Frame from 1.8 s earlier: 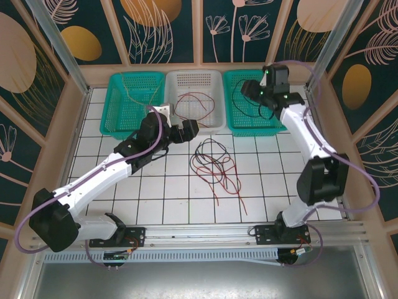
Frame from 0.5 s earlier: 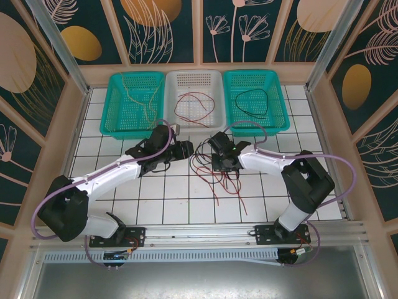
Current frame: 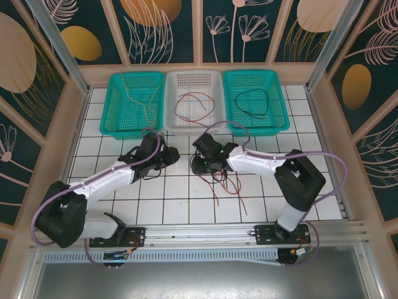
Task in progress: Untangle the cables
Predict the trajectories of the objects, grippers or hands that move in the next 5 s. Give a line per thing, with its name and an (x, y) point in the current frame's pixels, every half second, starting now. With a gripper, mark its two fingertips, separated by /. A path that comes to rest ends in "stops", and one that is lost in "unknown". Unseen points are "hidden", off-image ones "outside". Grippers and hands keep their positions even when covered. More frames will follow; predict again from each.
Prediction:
red cable: (211, 175) (210, 175) (209, 172) (205, 160) (205, 144) (209, 132) (211, 130) (212, 131) (205, 113) (203, 108) (200, 99)
red cable: (223, 179) (223, 179) (222, 177) (221, 167) (219, 151) (219, 146) (219, 145) (219, 146) (220, 148) (219, 151) (221, 153)
black cable: (210, 156) (210, 156) (210, 155) (207, 154) (204, 151) stops
black cable: (210, 164) (210, 164) (210, 163) (208, 161) (204, 157) (208, 165) stops
short black cable: (207, 154) (207, 154) (206, 154) (200, 153) (196, 150) stops
robot's left gripper: (172, 157)/(177, 154) (169, 155)/(174, 152) (170, 155)/(175, 152) (178, 139)/(184, 136) (188, 128)/(191, 127) (193, 119)/(196, 120) (202, 116)/(204, 118) (209, 121)/(209, 121) (205, 102)/(205, 102) (204, 99)/(204, 99) (204, 98)/(204, 98)
robot's right gripper: (196, 169)/(203, 168) (192, 171)/(199, 171) (194, 171)/(195, 171) (189, 142)/(189, 142) (198, 111)/(198, 111) (200, 101)/(200, 101) (202, 102)/(202, 102) (204, 103)/(208, 104) (220, 134)/(229, 139) (219, 137)/(229, 140) (222, 133)/(232, 134)

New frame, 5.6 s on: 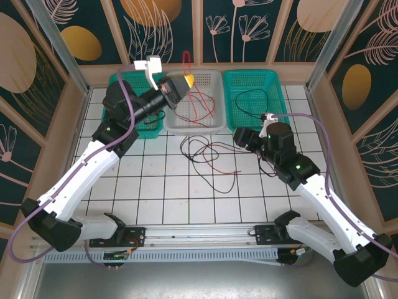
red cable: (195, 86) (193, 69) (192, 110) stops
black cable: (203, 150) (203, 150) (203, 150) (203, 150) (203, 150) (202, 151) (199, 158) (197, 162) (201, 144) (203, 135) (201, 131)
black cable: (210, 168) (210, 168) (210, 168) (210, 168) (210, 168) (209, 168) (209, 173) (210, 178) (204, 169) (201, 166) (201, 166)
short black cable: (194, 149) (194, 149) (194, 149) (194, 149) (194, 149) (193, 150) (188, 160) (181, 174) stops
robot's left gripper: (191, 76)/(191, 76) (187, 55)/(188, 55) (185, 89)/(198, 82) (171, 89)/(185, 84) (158, 122)/(170, 118) (160, 127)/(171, 124) (162, 127)/(172, 124) (167, 125)/(177, 122) (186, 122)/(193, 122) (179, 115)/(190, 116) (183, 118)/(189, 118)
robot's right gripper: (236, 131)/(250, 134) (239, 135)/(253, 138) (240, 135)/(253, 139) (228, 150)/(240, 153) (213, 160)/(221, 161) (212, 156)/(216, 157) (208, 170)/(208, 170) (205, 147)/(205, 147) (214, 129)/(214, 129) (217, 125)/(217, 125) (216, 124)/(216, 124)

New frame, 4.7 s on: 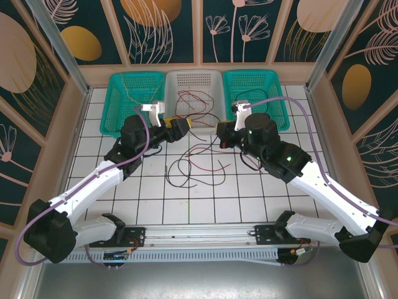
black cable: (203, 133) (200, 130) (194, 129) (192, 131) (203, 130) (223, 122) (243, 114) (256, 112) (256, 116) stops
robot's left gripper: (179, 119)/(190, 120) (186, 118)/(187, 118) (180, 100)/(180, 100) (179, 104)/(179, 104) (173, 115)/(173, 115) (172, 116)/(181, 126) (151, 105)/(175, 107) (152, 123)/(174, 121) (163, 146)/(175, 144) (170, 159)/(175, 158) (176, 164)/(180, 164)
robot's right gripper: (218, 124)/(218, 124) (215, 125)/(215, 125) (204, 139)/(204, 139) (196, 145)/(196, 145) (216, 134)/(216, 134) (226, 131)/(226, 131) (255, 99)/(255, 99) (259, 99)/(269, 105) (211, 145)/(221, 145) (214, 160)/(222, 160) (212, 154)/(220, 154)

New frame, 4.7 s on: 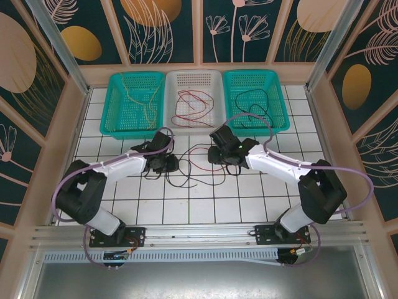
black cable: (201, 166) (201, 166) (202, 162) (207, 146) (212, 131) (215, 125) (214, 134) (212, 138) (210, 142) (209, 145) (206, 148)
robot's left gripper: (171, 166)/(176, 166) (176, 166)/(179, 166) (177, 163)/(177, 163) (184, 132)/(185, 132) (197, 112)/(197, 112) (201, 110)/(201, 110) (194, 109)/(200, 106) (202, 117)/(203, 112) (203, 113)/(201, 107) (204, 115)/(202, 109) (203, 124)/(203, 120)
robot's right gripper: (212, 156)/(220, 156) (213, 152)/(220, 153) (214, 146)/(221, 147) (205, 130)/(216, 132) (197, 133)/(209, 130) (196, 129)/(205, 126) (197, 129)/(198, 129) (197, 131)/(197, 130) (194, 136)/(194, 136) (192, 137)/(192, 137) (189, 144)/(189, 144)

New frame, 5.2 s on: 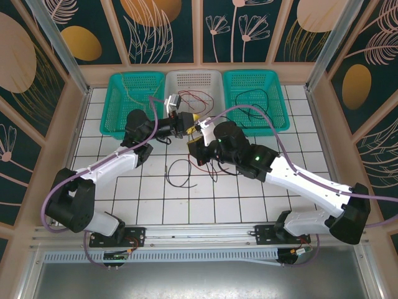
black cable: (205, 149) (191, 118) (186, 99) (194, 98) (202, 97) (218, 93) (236, 88) (245, 81) (252, 79) (264, 91) (263, 100)
robot's left gripper: (203, 121)/(203, 120) (199, 112)/(199, 112) (170, 80)/(170, 80) (187, 82)/(187, 82) (190, 87)/(190, 87) (147, 90)/(147, 90) (141, 100)/(147, 93) (144, 119)/(155, 108) (144, 122)/(158, 111) (147, 124)/(161, 114) (150, 124)/(164, 115)
robot's right gripper: (188, 145)/(188, 145) (187, 145)/(190, 143) (190, 142)/(198, 140) (205, 121)/(215, 123) (196, 131)/(200, 132) (226, 110)/(226, 110) (245, 73)/(245, 73) (283, 21)/(283, 21) (290, 21)/(290, 21) (303, 32)/(303, 32) (281, 56)/(282, 58)

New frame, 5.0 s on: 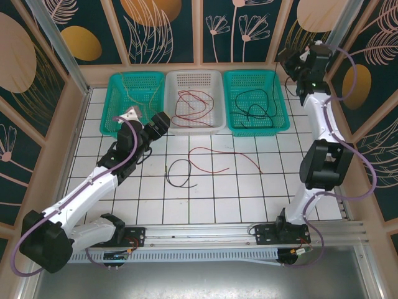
red cable: (221, 159) (221, 159) (221, 159) (221, 159) (220, 160) (219, 162) (215, 156) (208, 151) (203, 154) (204, 153) (202, 149)
black cable: (262, 100) (253, 111) stops
robot's left gripper: (150, 124)/(164, 115) (151, 122)/(166, 112) (158, 129)/(170, 121) (160, 139)/(167, 135) (159, 140)/(165, 137) (159, 140)/(164, 137) (171, 135)/(178, 131) (182, 135)/(187, 128) (185, 132)/(186, 129) (186, 130)/(186, 130) (186, 128)/(186, 128)
robot's right gripper: (281, 54)/(282, 56) (271, 53)/(279, 61) (211, 113)/(221, 114) (192, 160)/(198, 159) (190, 163)/(194, 162) (193, 163)/(193, 163) (190, 153)/(190, 153) (189, 140)/(189, 140) (185, 142)/(185, 142) (184, 141)/(187, 141) (200, 128)/(207, 136)

